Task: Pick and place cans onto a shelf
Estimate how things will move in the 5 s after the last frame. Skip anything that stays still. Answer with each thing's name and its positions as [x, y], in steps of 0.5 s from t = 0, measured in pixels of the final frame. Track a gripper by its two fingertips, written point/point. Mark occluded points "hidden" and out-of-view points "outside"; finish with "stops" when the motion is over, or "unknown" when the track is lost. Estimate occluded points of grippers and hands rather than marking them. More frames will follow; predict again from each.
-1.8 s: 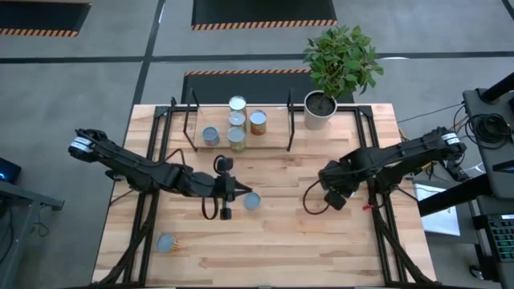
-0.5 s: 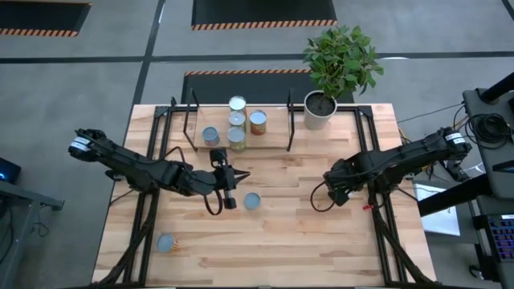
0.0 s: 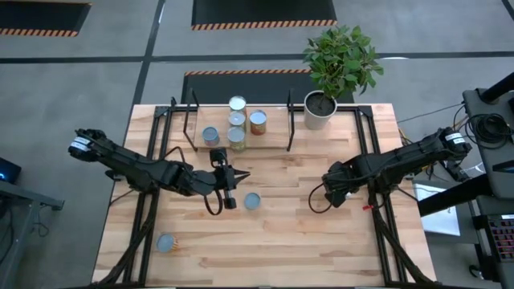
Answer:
orange-labelled can: [343, 191] [338, 191] hidden [270, 144] [265, 133] [265, 130] [264, 129] [263, 130] [260, 133] stops
robot's left gripper: [249, 173]/[249, 173] [245, 166]/[245, 166] [237, 162]/[237, 162] [222, 155]/[222, 155] [217, 154]/[217, 154] stops
robot's right gripper: [337, 197]/[349, 187] [329, 196]/[341, 186] [293, 188]/[300, 174] [262, 159]/[266, 144] [264, 143]/[269, 128] [263, 141]/[269, 125] [265, 136]/[270, 121] [267, 131]/[267, 130] [261, 132]/[261, 132] [258, 131]/[258, 130] [256, 119]/[256, 119]

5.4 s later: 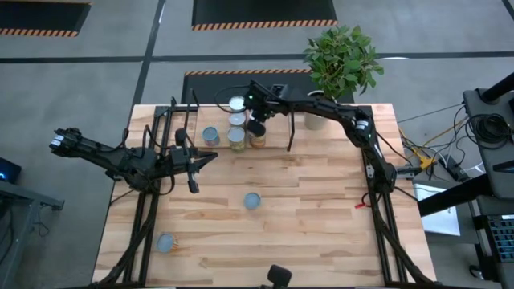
robot's right gripper: [256, 114]/[256, 113] [255, 117]/[255, 117] [254, 117]/[254, 116] [259, 124]/[259, 123] [259, 131]/[259, 130] [257, 130]/[257, 130] [256, 128]/[256, 128] [256, 181]/[256, 180] [256, 198]/[256, 198] [256, 199]/[256, 199] [254, 208]/[255, 194]

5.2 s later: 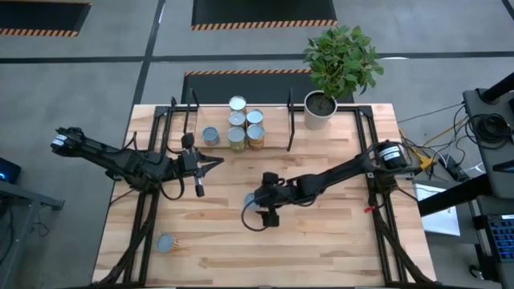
robot's right gripper: [255, 211]/[255, 193] [253, 209]/[254, 191] [254, 208]/[254, 195] [268, 184]/[269, 170] [276, 157]/[278, 144] [276, 151]/[277, 138] [280, 141]/[278, 128] [280, 142]/[278, 128] [279, 141]/[277, 127] [277, 135]/[277, 128] [298, 143]/[298, 142]

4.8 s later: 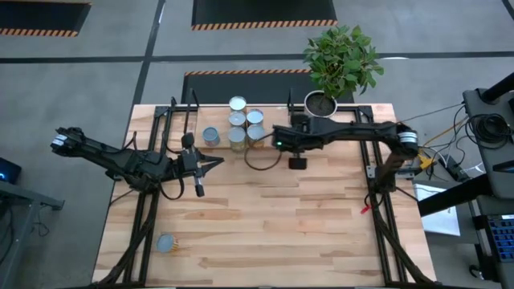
robot's left gripper: [224, 159]/[224, 159] [224, 159]/[224, 159] [224, 159]/[224, 159] [224, 159]/[224, 159] [224, 159]/[224, 159] [224, 159]/[224, 159] [242, 157]/[242, 157] [274, 140]/[274, 140] [283, 148]/[283, 148] [282, 151]/[282, 151] [282, 152]/[282, 152]
robot's right gripper: [292, 142]/[292, 142] [298, 141]/[298, 141] [301, 134]/[301, 134] [295, 136]/[295, 135] [294, 134]/[294, 134] [294, 135]/[294, 135] [295, 134]/[295, 133] [303, 133]/[303, 133] stops

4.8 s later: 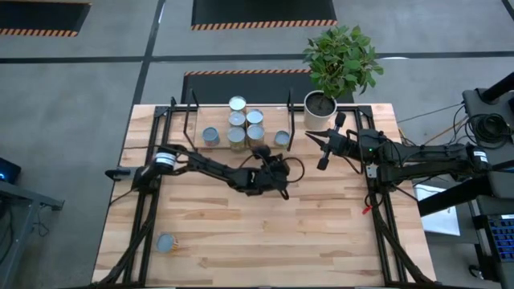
robot's left gripper: [281, 153]/[281, 153] [284, 148]/[284, 148] [284, 144]/[284, 144] [284, 142]/[284, 142] [285, 143]/[285, 143] [285, 140]/[285, 140] [287, 146]/[287, 146] [269, 144]/[269, 144] [237, 150]/[237, 150] [221, 143]/[221, 143] [212, 143]/[212, 143]
robot's right gripper: [305, 133]/[305, 132] [305, 133]/[305, 132] [305, 133]/[305, 132] [305, 133]/[305, 132] [305, 133]/[305, 132] [305, 133]/[305, 132] [305, 133]/[305, 133] [305, 133]/[305, 133] [282, 146]/[282, 146] [282, 148]/[282, 148] [276, 148]/[276, 148]

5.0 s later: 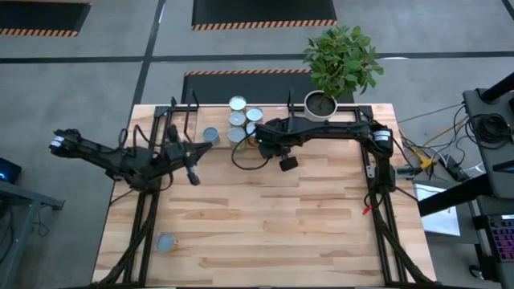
robot's left gripper: [212, 143]/[212, 143] [211, 144]/[211, 144] [211, 144]/[211, 144] [211, 144]/[211, 144] [211, 144]/[211, 144] [213, 148]/[213, 148] [235, 164]/[235, 164] [241, 156]/[241, 156] [241, 146]/[241, 146] [241, 142]/[241, 142] [237, 144]/[237, 144]
robot's right gripper: [276, 148]/[276, 148] [277, 144]/[277, 144] [276, 145]/[276, 145] [272, 141]/[272, 141] [272, 139]/[272, 139] [270, 135]/[270, 135] [270, 149]/[270, 149] [273, 152]/[273, 152] stops

